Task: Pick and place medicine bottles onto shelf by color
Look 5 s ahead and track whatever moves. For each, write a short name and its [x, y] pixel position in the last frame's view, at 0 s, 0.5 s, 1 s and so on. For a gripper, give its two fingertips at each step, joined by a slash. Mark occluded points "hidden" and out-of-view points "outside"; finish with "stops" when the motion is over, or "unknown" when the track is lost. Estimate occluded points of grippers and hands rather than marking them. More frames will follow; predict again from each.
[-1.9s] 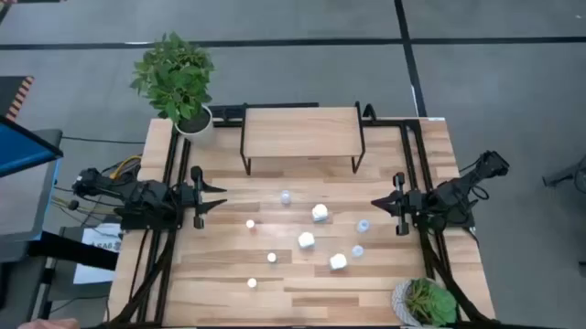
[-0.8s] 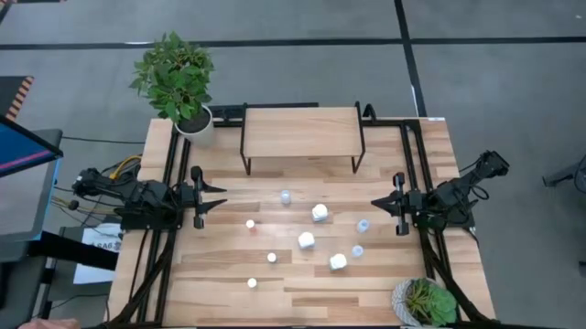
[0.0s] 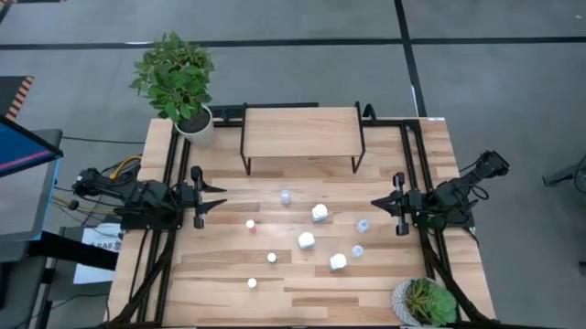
robot's left gripper: [227, 192]/[228, 200] [228, 198]/[227, 205] [228, 198]/[227, 206] [228, 198]/[227, 205] [227, 190]/[228, 197] [221, 182]/[221, 190] [218, 173]/[220, 180] [218, 173]/[221, 181] [220, 179]/[221, 187] [221, 175]/[223, 189] [220, 173]/[221, 190]
robot's right gripper: [371, 203]/[371, 201] [371, 203]/[371, 201] [371, 203]/[371, 201] [371, 202]/[371, 201] [374, 198]/[374, 195] [381, 202]/[380, 186] [382, 201]/[381, 185] [383, 201]/[381, 186] [383, 201]/[381, 185] [383, 201]/[381, 185] [393, 189]/[391, 174]

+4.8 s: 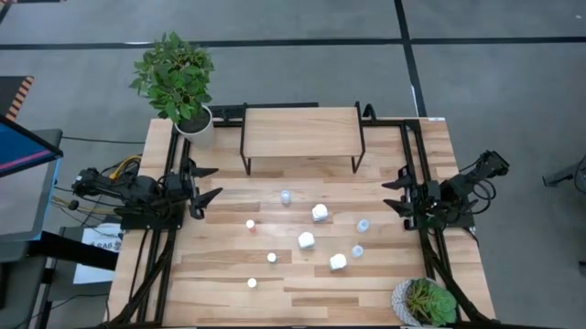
robot's left gripper: [219, 170]/[222, 188] [222, 174]/[224, 190] [222, 173]/[223, 189] [223, 174]/[225, 189] [227, 183]/[230, 199] stops
robot's right gripper: [386, 197]/[384, 182] [386, 185]/[386, 171] [383, 210]/[385, 199] [376, 219]/[380, 205] [376, 222]/[379, 207] [379, 227]/[384, 213] [375, 232]/[380, 217] [376, 230]/[379, 215] [369, 230]/[371, 216] [364, 232]/[365, 218] [362, 230]/[363, 218]

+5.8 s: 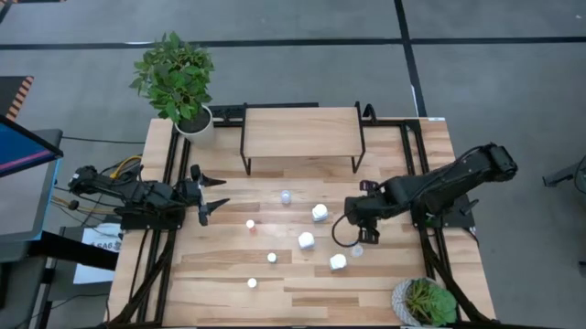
pale blue medicine bottle: hidden [344, 173] [339, 151] [340, 126] [342, 118] stops
robot's right gripper: [358, 221]/[358, 213] [348, 192]/[347, 183] [341, 149]/[341, 141] [338, 121]/[340, 114] [339, 116]/[341, 110] [342, 120]/[343, 114] [340, 122]/[344, 111] [336, 114]/[339, 103] [350, 137]/[352, 125] [372, 197]/[374, 184] [371, 217]/[374, 203]

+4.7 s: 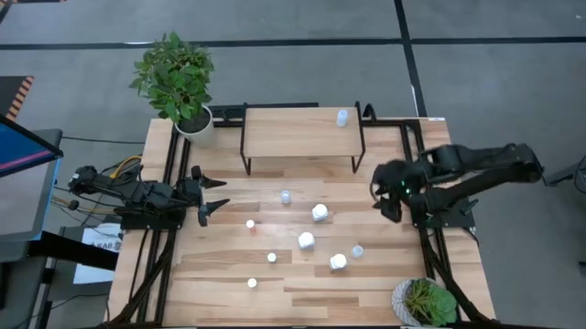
robot's right gripper: [373, 208]/[376, 195] [367, 221]/[370, 208] [367, 249]/[368, 235] [366, 258]/[368, 244] [362, 257]/[363, 243] [357, 255]/[357, 241] [355, 255]/[355, 240] [355, 252]/[354, 238] [352, 250]/[351, 236] [354, 247]/[353, 236] [357, 235]/[356, 227]

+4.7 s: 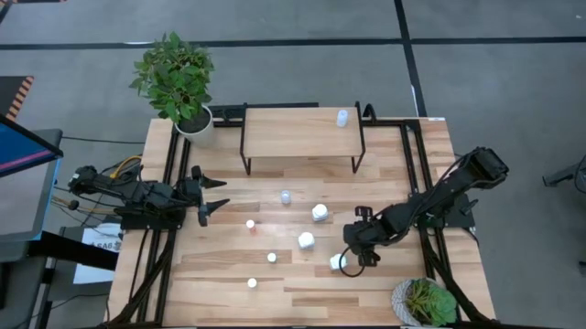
robot's right gripper: [354, 245]/[354, 237] [348, 220]/[347, 212] [337, 161]/[339, 154] [341, 140]/[345, 134] [341, 137]/[345, 132] [339, 136]/[348, 127] [342, 126]/[350, 117] [363, 146]/[370, 135] [333, 170]/[337, 158] [286, 190]/[289, 177] [284, 196]/[287, 184]

